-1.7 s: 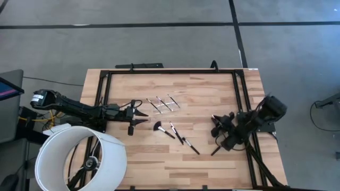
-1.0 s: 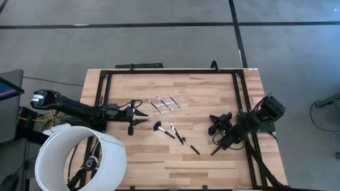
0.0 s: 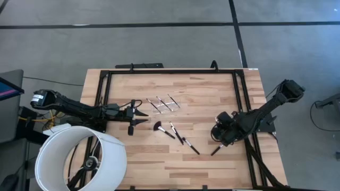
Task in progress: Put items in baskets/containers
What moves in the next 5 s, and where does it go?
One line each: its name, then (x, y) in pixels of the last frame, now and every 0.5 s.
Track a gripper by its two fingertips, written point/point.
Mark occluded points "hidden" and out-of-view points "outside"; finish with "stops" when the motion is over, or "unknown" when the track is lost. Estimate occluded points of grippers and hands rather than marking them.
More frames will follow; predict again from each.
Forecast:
small-tipped makeup brush: (220, 126) (219, 126) (218, 126) (217, 126) (194, 112) (178, 95) (174, 97) (170, 99) (172, 100) stops
robot's right gripper: (217, 123)/(219, 121) (216, 123)/(218, 121) (215, 122)/(215, 121) (211, 120)/(211, 120) (189, 107)/(189, 107) (172, 91)/(173, 91) (163, 90)/(163, 90) (162, 95)/(162, 95) (162, 97)/(163, 95) (162, 96)/(162, 94) (165, 100)/(166, 98)

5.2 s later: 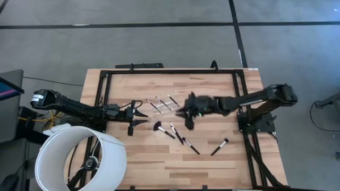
round-headed makeup brush: (191, 146) (191, 146) (190, 147) (189, 147) (189, 147) (186, 134) (177, 110) (168, 97) (165, 100) (163, 101) (163, 101)
robot's left gripper: (148, 117)/(148, 121) (148, 117)/(148, 120) (149, 115)/(148, 119) (149, 115)/(148, 119) (149, 115)/(148, 119) (149, 115)/(148, 119) (149, 115)/(148, 118) (149, 115)/(148, 119) (149, 119)/(149, 122) (157, 126)/(155, 133) (166, 131)/(164, 137)
robot's right gripper: (175, 115)/(176, 113) (186, 137)/(189, 132) (184, 141)/(187, 136) (183, 141)/(185, 136) (180, 145)/(182, 141) (180, 140)/(180, 140) (171, 92)/(171, 92) (164, 89)/(164, 89) (162, 93)/(163, 91) (158, 96)/(161, 91) (161, 102)/(164, 96)

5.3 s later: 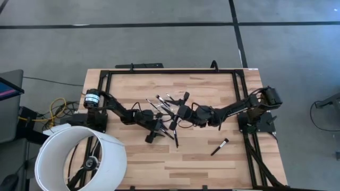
fan makeup brush: (163, 130) (163, 131) (162, 131) (161, 131) (161, 131) (160, 131) (161, 129) (161, 125) (165, 109) (157, 109) (156, 110)
robot's left gripper: (167, 130)/(165, 136) (164, 133)/(164, 134) (161, 130)/(160, 131) (161, 129)/(160, 131) (160, 130)/(160, 131) (160, 129)/(160, 131) (160, 129)/(160, 131) (161, 123)/(160, 127) (156, 120)/(155, 125) (158, 110)/(157, 115) (158, 107)/(158, 112)
robot's right gripper: (161, 106)/(164, 101) (162, 111)/(164, 105) (165, 128)/(167, 122) (163, 135)/(164, 129) (160, 133)/(161, 128) (162, 133)/(163, 131) (162, 133)/(162, 132) (166, 130)/(166, 129) (173, 111)/(174, 110) (161, 113)/(162, 112) (160, 115)/(161, 114)

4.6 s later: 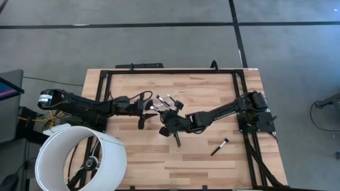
fan makeup brush: (156, 109) (156, 110) (156, 110) (155, 104) (152, 101) (151, 102) stops
robot's left gripper: (158, 109)/(158, 114) (158, 107)/(159, 112) (159, 110)/(159, 111) (157, 103)/(157, 104) (154, 100)/(154, 100) (151, 101)/(151, 102) (151, 103)/(151, 106) (150, 96)/(151, 101) (146, 91)/(148, 96) stops
robot's right gripper: (161, 113)/(161, 112) (160, 114)/(161, 113) (160, 113)/(161, 111) (165, 111)/(168, 106) (168, 109)/(172, 104) (169, 110)/(172, 104) (169, 109)/(172, 104) (167, 123)/(170, 118) (173, 129)/(177, 125) (210, 144)/(215, 142) (223, 148)/(229, 148)

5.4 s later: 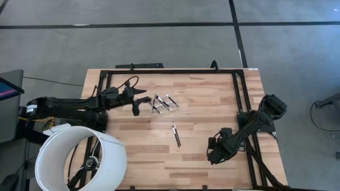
thick flat-top makeup brush: hidden hidden hidden hidden hidden (205, 123) (191, 94) (180, 90) (176, 93) (173, 96) (171, 98)
robot's right gripper: (223, 144)/(228, 145) (222, 141)/(227, 142) (220, 139)/(221, 139) (213, 133)/(218, 132) (212, 131)/(215, 131) (201, 116)/(201, 116) (195, 83)/(195, 83) (169, 82)/(169, 82) (166, 90)/(167, 89) (165, 93)/(168, 90) (167, 125)/(171, 121)

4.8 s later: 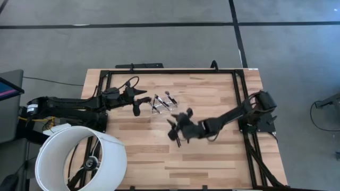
slim makeup brush: (177, 134) (177, 134) (177, 134) hidden hidden hidden (184, 137) (184, 138) (184, 138) (185, 136) (186, 135)
robot's right gripper: (167, 118)/(170, 114) (169, 122)/(173, 119) (172, 124)/(176, 121) (176, 125)/(178, 123) (181, 126)/(183, 124) (181, 129)/(183, 127) (182, 131)/(184, 130) (182, 134)/(185, 129) (181, 134)/(184, 129) (181, 131)/(183, 127) (180, 132)/(181, 128)

